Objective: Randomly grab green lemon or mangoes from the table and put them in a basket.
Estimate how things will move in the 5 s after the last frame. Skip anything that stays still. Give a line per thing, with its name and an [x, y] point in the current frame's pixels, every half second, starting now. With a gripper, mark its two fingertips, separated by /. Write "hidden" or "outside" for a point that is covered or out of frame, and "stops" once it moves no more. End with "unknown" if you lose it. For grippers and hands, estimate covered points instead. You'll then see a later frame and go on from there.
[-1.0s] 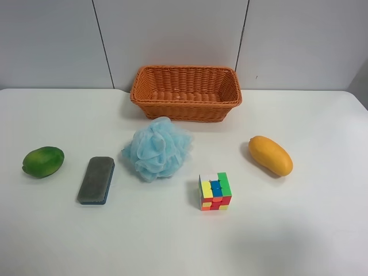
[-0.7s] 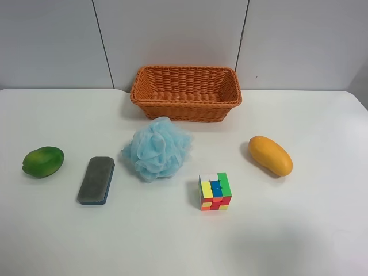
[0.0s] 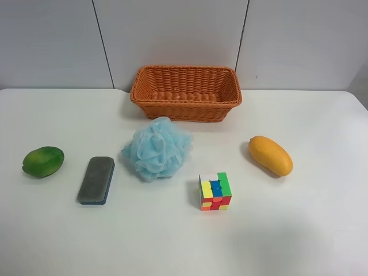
yellow mango: [270, 156] [270, 156] [270, 156] [270, 156] [270, 156] [270, 156] [260, 113] [248, 68] [237, 24] [228, 54] [224, 69]
black robot gripper: outside outside [311, 136]/[316, 110] [282, 150]/[285, 127] [262, 167]/[273, 145] [258, 167]/[271, 146] [248, 123]/[260, 106] [237, 78]/[248, 64] [226, 32]/[237, 22] [217, 60]/[226, 51] [213, 76]/[221, 67]

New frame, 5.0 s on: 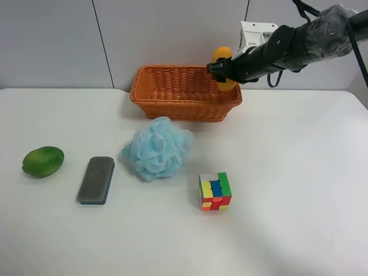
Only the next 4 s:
yellow mango: [224, 69] [221, 76] [212, 92] [210, 95] stops
black robot gripper: [213, 75]/[221, 66] [212, 73]/[219, 64] [208, 67]/[214, 55] [258, 34]/[268, 29] [359, 40]/[365, 23] outside outside outside outside

